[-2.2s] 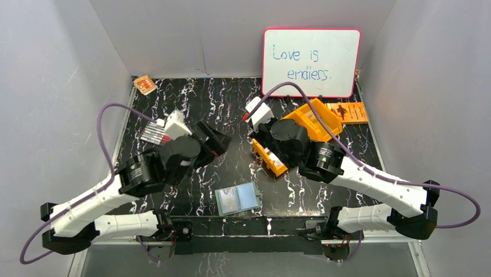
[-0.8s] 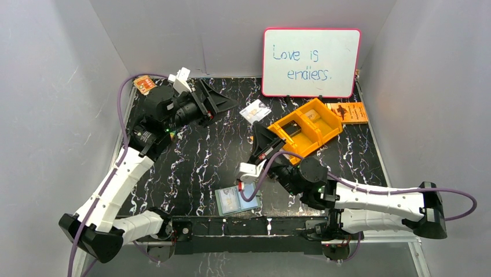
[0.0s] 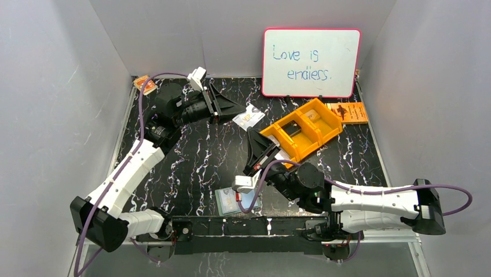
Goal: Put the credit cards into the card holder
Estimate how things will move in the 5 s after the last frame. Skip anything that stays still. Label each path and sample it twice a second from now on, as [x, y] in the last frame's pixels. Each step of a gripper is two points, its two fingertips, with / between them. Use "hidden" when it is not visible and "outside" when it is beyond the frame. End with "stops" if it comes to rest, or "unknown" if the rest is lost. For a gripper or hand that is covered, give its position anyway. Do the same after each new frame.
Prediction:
silver credit card: [249, 117] [246, 119] [236, 114] [209, 121] [206, 124] [206, 125] [206, 125] [207, 125] [208, 128] [229, 137] [254, 183]
robot's left gripper: [243, 113]/[245, 109] [245, 113]/[246, 113] [232, 106]/[232, 105] [201, 115]/[202, 114] [198, 117]/[198, 117] [200, 118]/[200, 118] [200, 118]/[200, 118] [202, 118]/[202, 118] [203, 121]/[203, 121] [195, 144]/[207, 135] [206, 184]/[223, 177]
robot's right gripper: [246, 129]/[246, 129] [242, 132]/[242, 132] [233, 152]/[237, 138] [232, 136]/[245, 126] [220, 132]/[222, 134] [217, 131]/[217, 133] [215, 131]/[215, 133] [214, 131]/[214, 132] [213, 131]/[213, 131] [239, 144]/[239, 144] [254, 186]/[254, 186]

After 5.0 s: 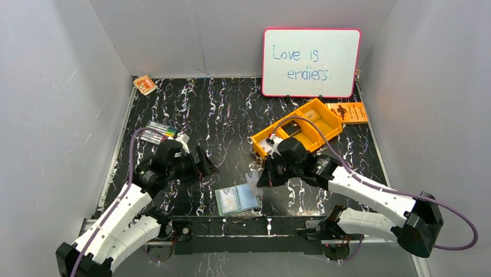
silver credit card: [254, 183] [247, 189] [256, 191] [261, 194] [266, 196] [269, 199] [270, 202] [269, 203] [266, 203] [263, 201] [262, 198]
robot's left gripper: [203, 179]/[219, 171] [212, 197]/[230, 195] [212, 199]/[230, 199] [220, 193]/[232, 193] [229, 182]/[247, 183] [243, 192]/[260, 196] [242, 193]/[255, 197] [243, 194]/[247, 195] stops
robot's right gripper: [258, 184]/[258, 184] [250, 189]/[250, 189] [259, 192]/[259, 192] [265, 196]/[265, 196] [269, 198]/[269, 198] [273, 202]/[273, 202] [274, 205]/[274, 205] [271, 205]/[271, 205] [268, 203]/[268, 203] [265, 202]/[265, 202] [263, 202]/[263, 202]

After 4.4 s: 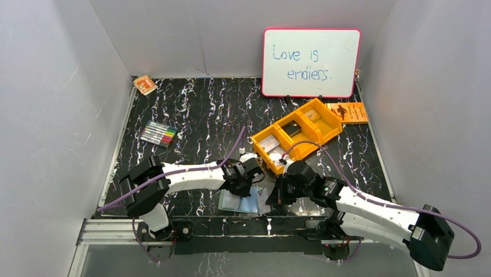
silver credit card: [263, 201] [262, 199] [261, 197] [262, 198] [261, 200] [258, 202] [256, 202] [250, 202] [247, 200] [246, 198] [244, 196]
robot's left gripper: [244, 195]/[245, 195] [244, 195]/[245, 195] [244, 195]/[245, 195] [244, 195]/[245, 195] [244, 195]/[245, 195] [243, 194]/[246, 195] [236, 193]/[250, 196] [235, 186]/[254, 189] [224, 189]/[243, 191] [215, 193]/[229, 193] [206, 197]/[214, 196]
robot's right gripper: [267, 202]/[267, 202] [263, 202]/[263, 202] [264, 199]/[264, 199] [266, 201]/[266, 201] [264, 202]/[264, 202] [260, 205]/[260, 205] [258, 206]/[258, 206] [252, 202]/[252, 202] [246, 201]/[246, 201] [247, 194]/[247, 194] [247, 199]/[247, 199]

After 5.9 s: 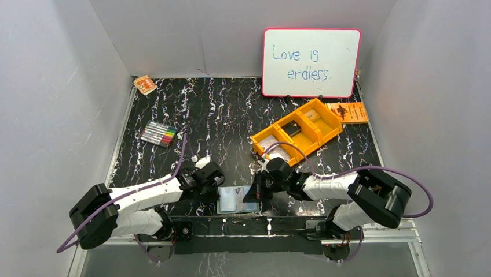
silver credit card: [242, 198] [240, 198] [239, 197] [234, 196] stops
robot's left gripper: [214, 199]/[218, 198] [214, 198]/[218, 198] [215, 198]/[218, 198] [216, 199]/[219, 198] [217, 198]/[219, 197] [219, 197]/[221, 197] [219, 197]/[221, 197] [218, 197]/[221, 197] [207, 198]/[216, 196] [202, 176]/[221, 172] [200, 181]/[219, 175]
robot's right gripper: [244, 200]/[244, 200] [243, 198]/[243, 198] [242, 197]/[242, 197] [238, 196]/[238, 196] [235, 198]/[235, 198] [234, 199]/[238, 199] [231, 199]/[237, 199] [229, 198]/[237, 198] [232, 188]/[244, 186] [266, 149]/[281, 150] [273, 139]/[285, 147]

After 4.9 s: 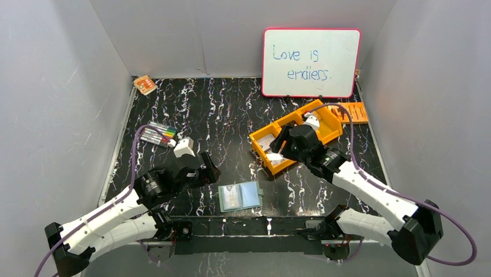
robot's left gripper: [201, 177]/[220, 171] [199, 183]/[217, 176] [200, 183]/[217, 176] [201, 186]/[218, 178] [200, 188]/[217, 181] [203, 193]/[221, 186] [227, 186]/[240, 184] [236, 193]/[241, 192] [237, 195]/[240, 194] stops
robot's right gripper: [271, 144]/[286, 149] [273, 139]/[284, 149] [271, 142]/[281, 151] [269, 142]/[278, 151] [266, 142]/[276, 148] [256, 199]/[268, 195] [260, 194]/[272, 191] [262, 191]/[272, 189] [269, 191]/[279, 190] [256, 193]/[268, 189] [258, 189]/[268, 186]

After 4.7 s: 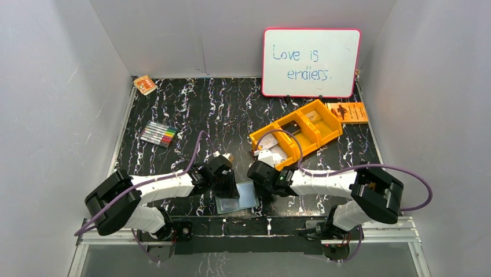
robot's left gripper: [236, 196]/[238, 196] [236, 197]/[238, 196] [233, 198]/[236, 197] [229, 193]/[240, 192] [217, 197]/[229, 196] [223, 196]/[231, 195] [219, 193]/[229, 192] [211, 199]/[217, 198] [217, 197]/[218, 197] [218, 197]/[220, 197] [214, 199]/[215, 198]
robot's right gripper: [258, 189]/[268, 186] [263, 189]/[273, 187] [257, 193]/[263, 193] [266, 192]/[266, 192] [271, 192]/[271, 192] [270, 191]/[270, 191] [264, 185]/[264, 185] [251, 186]/[251, 186] [236, 191]/[236, 191] [225, 192]/[225, 192] [220, 193]/[220, 193]

